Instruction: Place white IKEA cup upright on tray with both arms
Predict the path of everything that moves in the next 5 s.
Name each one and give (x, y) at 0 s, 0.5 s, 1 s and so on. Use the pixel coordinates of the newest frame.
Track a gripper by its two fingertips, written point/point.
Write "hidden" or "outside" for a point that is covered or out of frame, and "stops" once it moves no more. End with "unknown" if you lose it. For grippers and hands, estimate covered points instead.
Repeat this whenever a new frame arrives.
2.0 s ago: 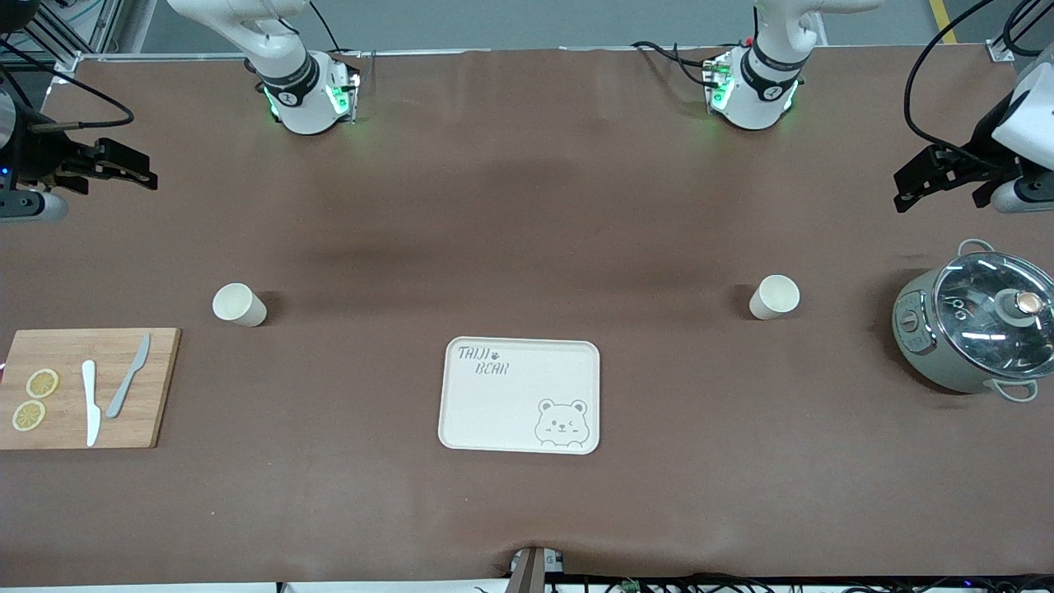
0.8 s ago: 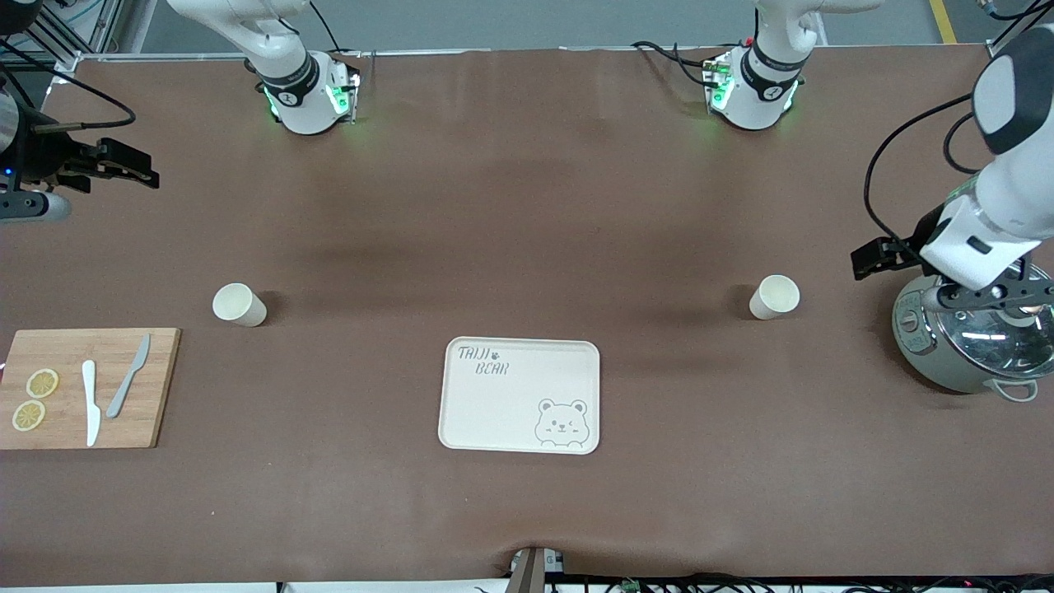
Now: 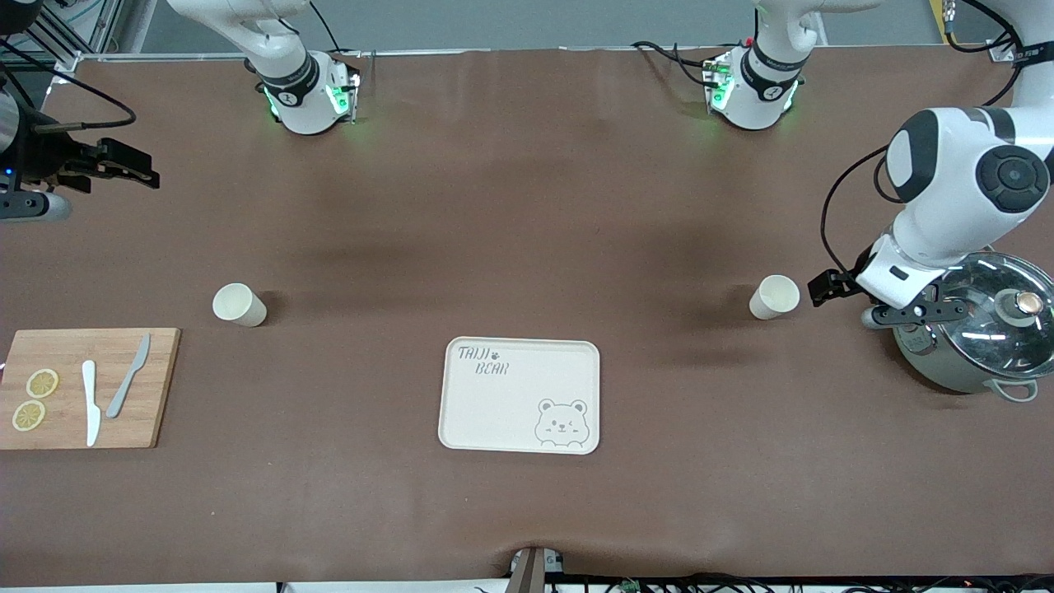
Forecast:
white cup: (774, 298) (774, 298) (774, 298) (774, 298) (775, 298) (776, 303) (774, 315) (756, 335) (707, 370) (660, 382) (629, 384)
robot's left gripper: (816, 302)/(868, 299) (799, 306)/(847, 303) (791, 300)/(835, 296) (781, 294)/(815, 292) (790, 294)/(794, 294) (791, 298)/(793, 298) (792, 314)/(794, 314) (778, 334)/(780, 334) (726, 371)/(728, 370) (666, 377)/(668, 376) (611, 382)/(613, 381)
robot's right gripper: (93, 186)/(156, 182) (93, 187)/(156, 182) (93, 187)/(156, 182) (95, 193)/(157, 188) (126, 227)/(184, 222) (156, 259)/(211, 254) (144, 260)/(199, 258) (144, 261)/(195, 262) (157, 291)/(203, 295) (178, 290)/(219, 294) (199, 301)/(228, 305)

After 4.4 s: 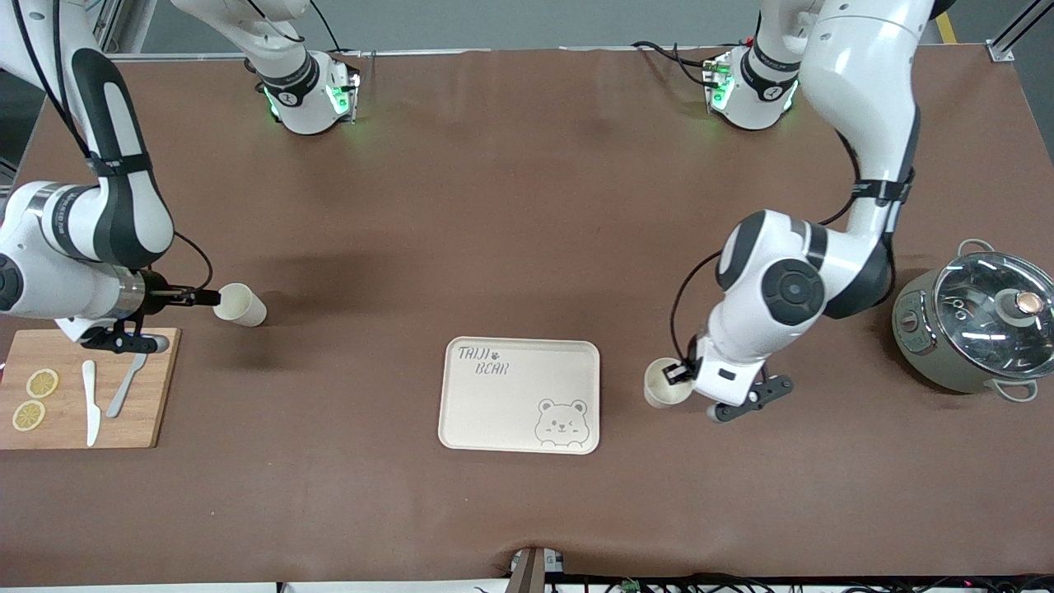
white cup: (667, 382) (635, 384) (604, 385) (572, 387) stops
white cup: (239, 305) (242, 293) (244, 281) (247, 269) (295, 280) (344, 291) (413, 323) (433, 336) (449, 348) (463, 357) (463, 357)
robot's left gripper: (683, 377)/(685, 376) (619, 382)/(621, 381) (585, 379)/(587, 378) (573, 388)/(597, 372) (623, 398)/(664, 370) (705, 396)/(754, 372) (781, 393)/(834, 371) (854, 373)/(916, 359) (862, 317)/(928, 305) (842, 260)/(909, 252) (847, 250)/(914, 245)
robot's right gripper: (172, 295)/(215, 298) (192, 301)/(228, 305) (227, 286)/(232, 287) (230, 258)/(231, 259) (251, 253)/(252, 255) (335, 273)/(336, 275) (410, 306)/(411, 308) (471, 336)/(472, 338) (466, 342)/(467, 344) (461, 336)/(467, 357) (453, 304)/(468, 347)

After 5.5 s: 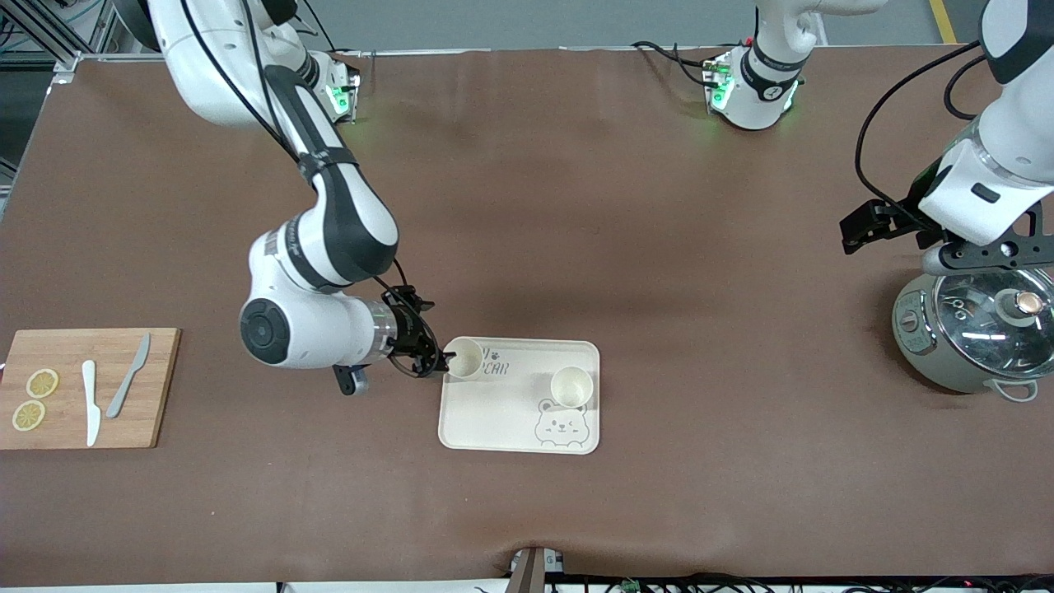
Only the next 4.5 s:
robot's left gripper: (848, 248)/(915, 244) (846, 250)/(913, 246) (843, 253)/(909, 249) (846, 257)/(913, 252) (840, 276)/(907, 271) (855, 259)/(923, 255) (874, 225)/(946, 219) (910, 208)/(982, 203) (903, 205)/(974, 201) (882, 199)/(952, 194)
robot's right gripper: (431, 307)/(451, 353) (349, 290)/(369, 341) (259, 255)/(297, 296) (161, 238)/(214, 258) (101, 225)/(160, 230) (71, 215)/(131, 214) (73, 219)/(140, 217) (53, 217)/(122, 215) stops

